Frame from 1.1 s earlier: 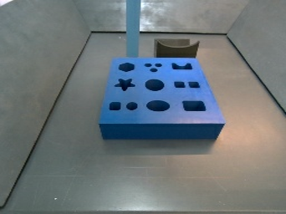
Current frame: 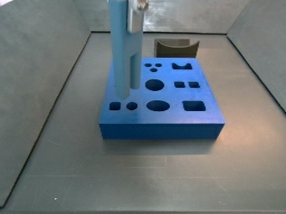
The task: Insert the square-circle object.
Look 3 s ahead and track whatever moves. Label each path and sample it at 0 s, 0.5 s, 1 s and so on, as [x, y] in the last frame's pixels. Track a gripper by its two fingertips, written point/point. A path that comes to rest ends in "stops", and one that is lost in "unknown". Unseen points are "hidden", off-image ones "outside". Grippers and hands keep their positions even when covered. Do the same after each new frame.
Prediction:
light blue two-pronged peg: [127, 46] [129, 51] [129, 57] [126, 63] [122, 71] [118, 80] [115, 87]
blue board with shaped holes: [160, 96] [160, 96] [160, 96] [160, 96] [158, 96] [156, 97] [154, 98]
robot gripper: [135, 31]/[122, 24] [132, 39]/[125, 31] [128, 46]/[127, 37] [122, 52]/[126, 44] [117, 63]/[121, 54] [113, 73]/[116, 64] [109, 81]/[113, 71]

